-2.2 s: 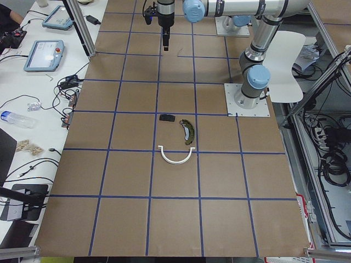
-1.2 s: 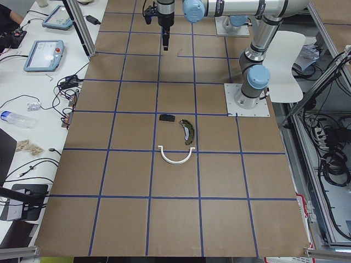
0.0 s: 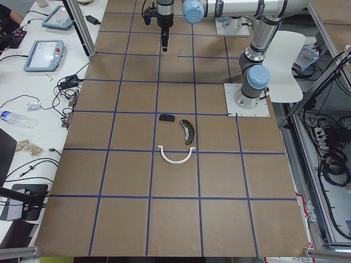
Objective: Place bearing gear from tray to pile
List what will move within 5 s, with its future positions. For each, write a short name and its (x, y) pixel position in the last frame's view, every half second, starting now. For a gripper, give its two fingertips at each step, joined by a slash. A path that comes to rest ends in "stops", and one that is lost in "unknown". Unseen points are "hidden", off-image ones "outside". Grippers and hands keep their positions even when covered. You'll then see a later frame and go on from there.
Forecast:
robot's right gripper: outside outside outside outside outside outside outside outside (153, 11)/(153, 9) (161, 37)/(161, 35) (167, 58)/(168, 56)

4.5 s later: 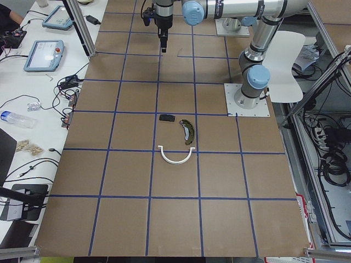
small black bearing gear: hidden hidden (166, 64) (166, 64) (166, 64) (166, 64) (166, 64) (166, 65) (163, 63) (160, 61) (157, 61)
robot's left gripper: (164, 53)/(165, 42) (164, 56)/(164, 45) (163, 59)/(163, 49) (161, 62)/(161, 52) (163, 61)/(164, 52) (165, 64)/(167, 54) (165, 66)/(167, 58) (166, 67)/(167, 61) (166, 68)/(167, 62) (165, 66)/(166, 63) (157, 61)/(157, 59)
robot's right gripper: (162, 39)/(162, 37) (167, 58)/(168, 56) (163, 54)/(164, 49) (155, 24)/(155, 18) outside outside outside outside outside outside outside

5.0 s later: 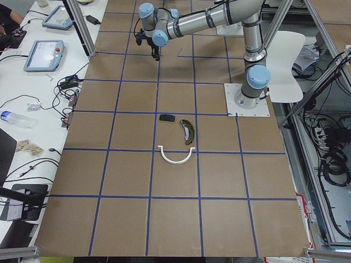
small black bearing gear: (157, 59) (154, 78) (151, 96) (157, 107) (163, 118) (168, 129) stops
small black bearing gear: hidden hidden hidden hidden hidden (155, 19) hidden hidden hidden hidden (167, 67)
robot's left gripper: (158, 61)/(159, 59) (149, 74)/(150, 72) (153, 100)/(154, 97) (161, 125)/(162, 121) (167, 130)/(168, 127) (169, 130)/(170, 126) (165, 132)/(168, 120) (154, 119)/(157, 106) (149, 104)/(153, 92) (150, 85)/(151, 73) (156, 69)/(157, 59)
robot's right gripper: outside outside outside outside (160, 2)/(158, 0) (157, 25)/(155, 23) (167, 49)/(166, 47) (173, 65)/(172, 63) (167, 61)/(165, 54) (162, 27)/(159, 20) outside

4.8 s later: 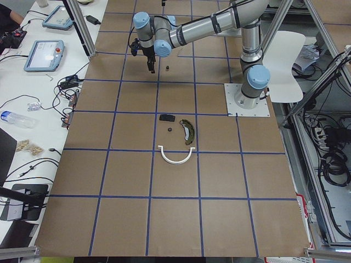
small black bearing gear: (167, 67) (167, 67) (167, 67) (167, 67) (167, 67) (168, 67) (168, 67) (158, 73) (157, 95) (158, 121) (160, 127)
robot's left gripper: (153, 74)/(154, 63) (160, 65)/(161, 55) (165, 65)/(166, 56) (167, 68)/(168, 60) (168, 69)/(169, 63) (168, 69)/(169, 64) (168, 68)/(168, 67) (160, 74)/(160, 72) (151, 91)/(151, 89) (159, 122)/(159, 120) (164, 134)/(164, 132)
robot's right gripper: (163, 7)/(160, 0) outside outside outside outside outside outside outside stops

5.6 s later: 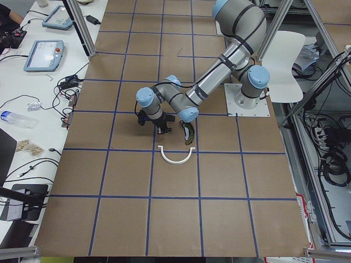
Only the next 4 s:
robot's left gripper: (167, 132)/(167, 130) (168, 131)/(168, 129) (169, 132)/(169, 130) (170, 132)/(170, 130) (169, 135)/(170, 126) (166, 131)/(167, 119) (153, 104)/(155, 91) (149, 67)/(152, 55) (154, 49)/(157, 38)

